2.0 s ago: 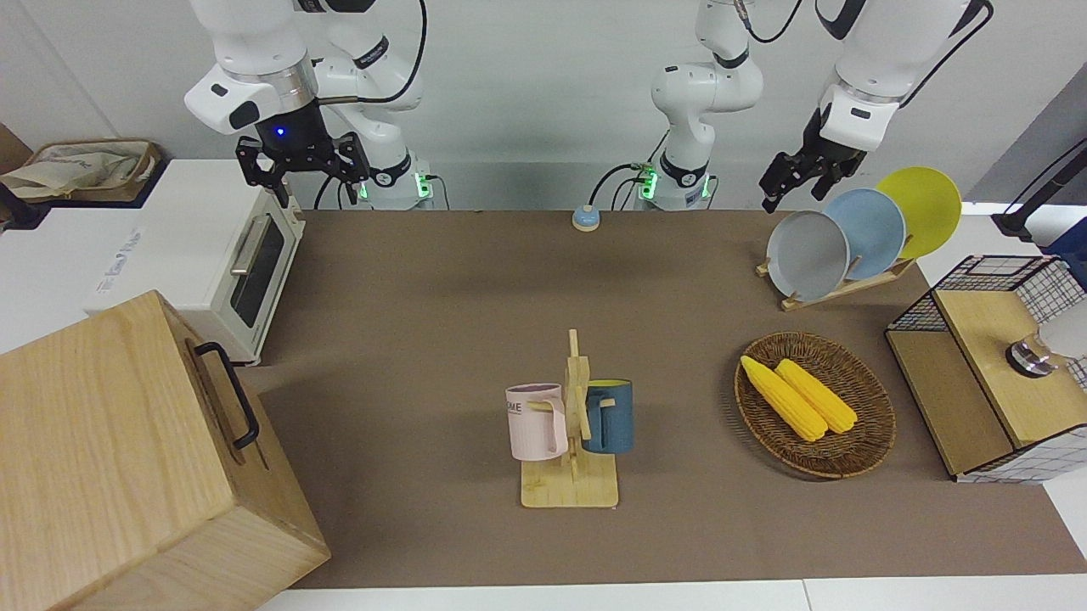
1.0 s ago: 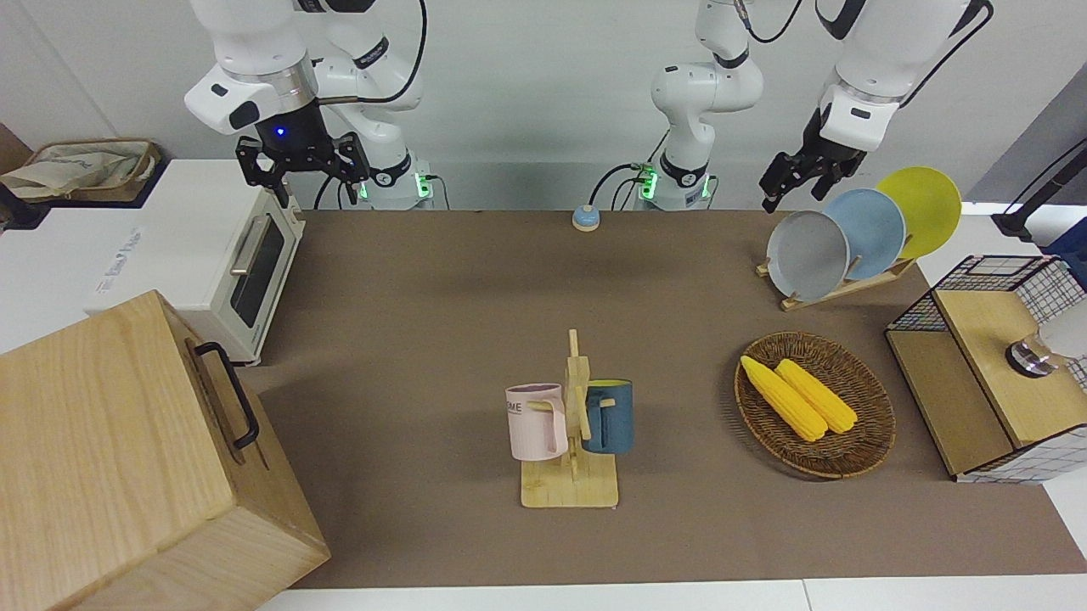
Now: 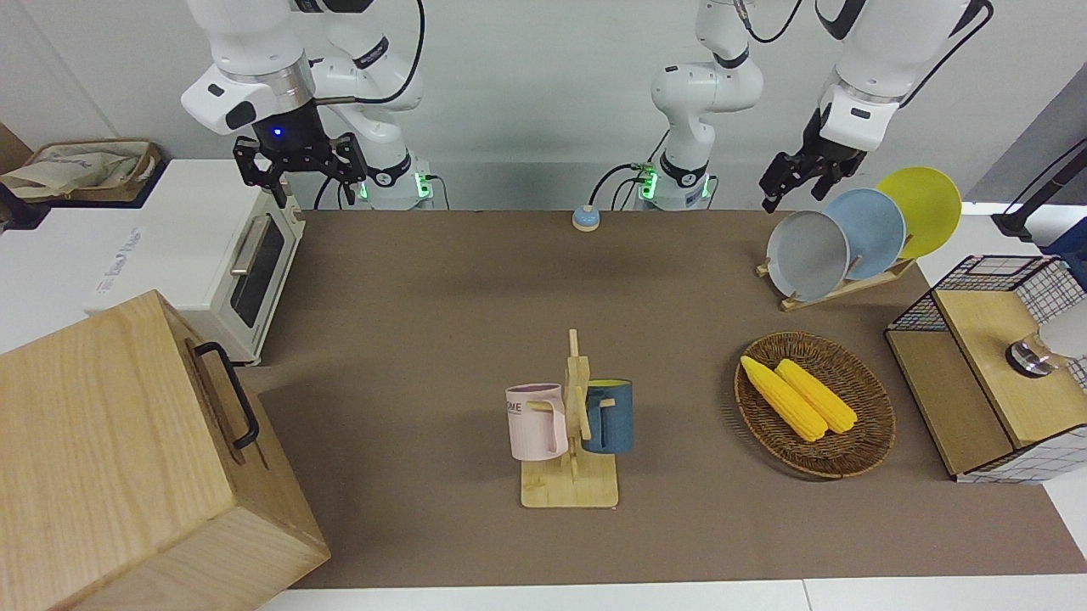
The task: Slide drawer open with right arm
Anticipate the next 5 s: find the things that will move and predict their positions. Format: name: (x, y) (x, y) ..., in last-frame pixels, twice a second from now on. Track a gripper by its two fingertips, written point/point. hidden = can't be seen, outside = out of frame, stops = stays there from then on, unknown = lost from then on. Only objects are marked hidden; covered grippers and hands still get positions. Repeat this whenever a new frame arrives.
wooden drawer with black handle: (112, 465) (112, 465) (112, 465) (112, 465) (112, 465) (112, 465) (112, 465) (112, 465) (112, 465) (114, 464) (138, 451)
left gripper: (282, 207)/(352, 204) (307, 201)/(377, 208) (319, 209)/(386, 226) (348, 247)/(401, 276) (338, 304)/(374, 337) (293, 348)/(328, 380) (258, 370)/(292, 402) (240, 390)/(273, 421) (221, 403)/(239, 440) (233, 410)/(241, 422) (258, 397)/(267, 407)

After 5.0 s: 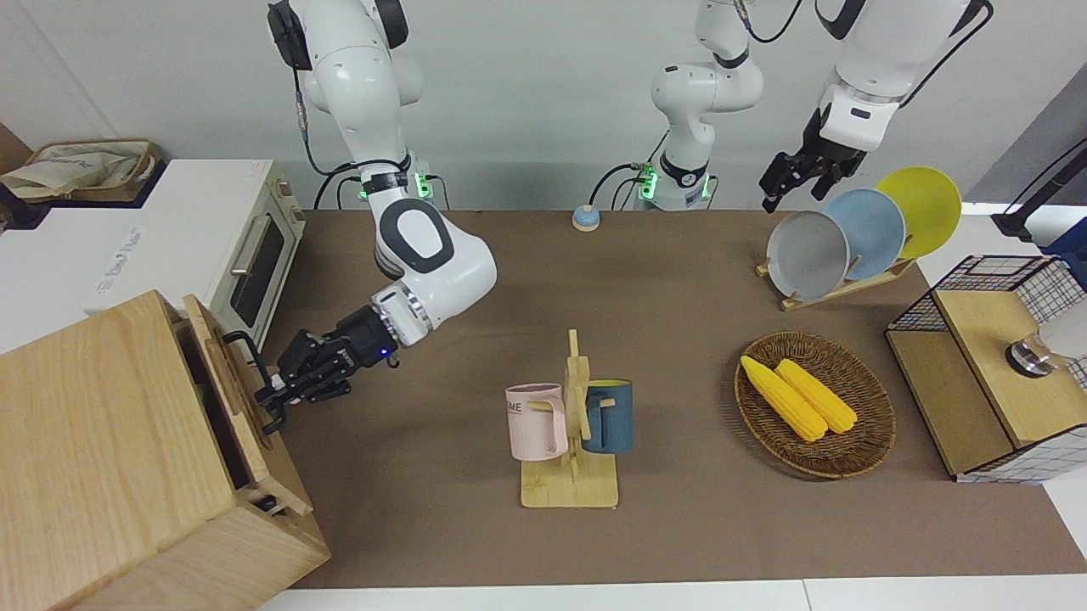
wooden drawer with black handle: (138, 451) (190, 424) (249, 393) (285, 374) (301, 366) (308, 362) stops
small green box: hidden (234, 387) (289, 359) (324, 340) (340, 332) (347, 328) stops
left gripper: (258, 397)/(267, 407) (308, 370)/(316, 382) (364, 340)/(373, 352) (399, 321)/(408, 333) (414, 311)/(423, 323) (420, 305)/(429, 318) (421, 280)/(444, 315) (448, 267)/(476, 299) (443, 258)/(486, 279) (423, 249)/(480, 260) (372, 241)/(434, 243)

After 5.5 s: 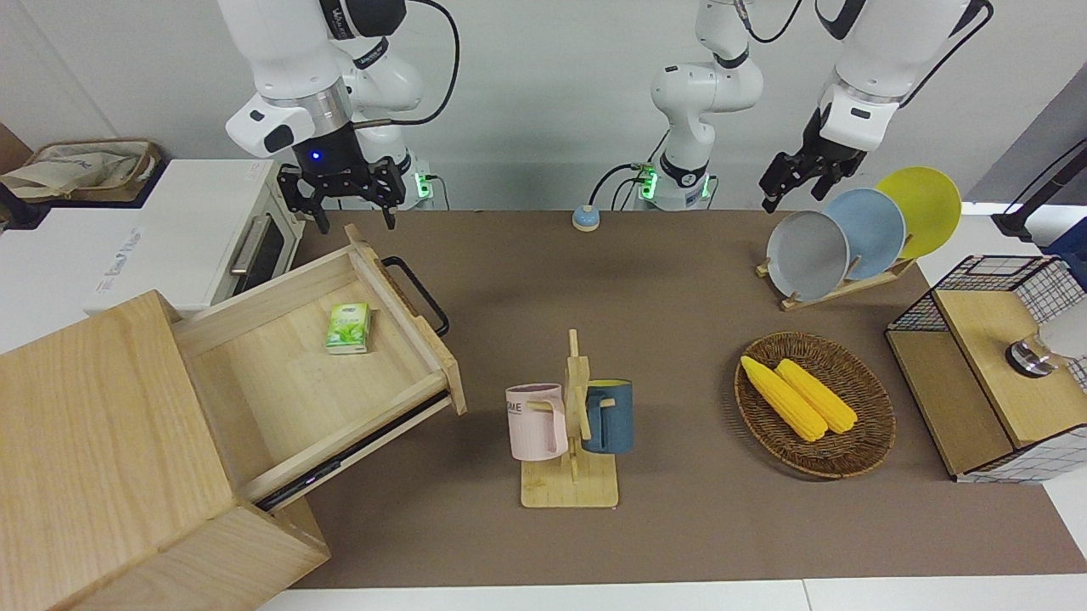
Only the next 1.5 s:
left gripper: (324, 233)/(391, 227) (313, 228)/(379, 225) (301, 223)/(367, 222) (290, 219)/(357, 219)

